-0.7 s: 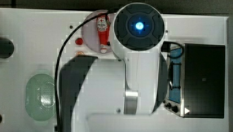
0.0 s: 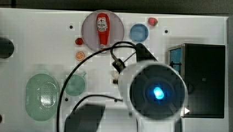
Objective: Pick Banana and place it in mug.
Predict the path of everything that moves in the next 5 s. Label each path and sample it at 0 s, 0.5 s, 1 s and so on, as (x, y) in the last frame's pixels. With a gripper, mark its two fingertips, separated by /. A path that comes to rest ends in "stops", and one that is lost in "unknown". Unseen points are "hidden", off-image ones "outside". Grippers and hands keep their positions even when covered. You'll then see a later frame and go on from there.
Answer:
peeled toy banana: (120, 76) hidden hidden hidden hidden hidden hidden hidden (77, 93) hidden (77, 87)
gripper: (139, 88)/(122, 69) (131, 84)/(117, 74) (134, 83)/(119, 79) (130, 80)/(116, 78) (122, 80)/(115, 79) (126, 76)/(119, 75) (122, 75)/(115, 74) (97, 82)/(89, 80) (78, 88)/(70, 85) (78, 93)/(68, 88) (82, 94)/(68, 87)

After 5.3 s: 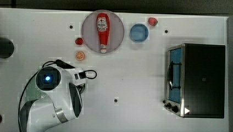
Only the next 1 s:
gripper: (79, 88)/(64, 80) (103, 72)/(87, 59) (145, 82)/(131, 61)

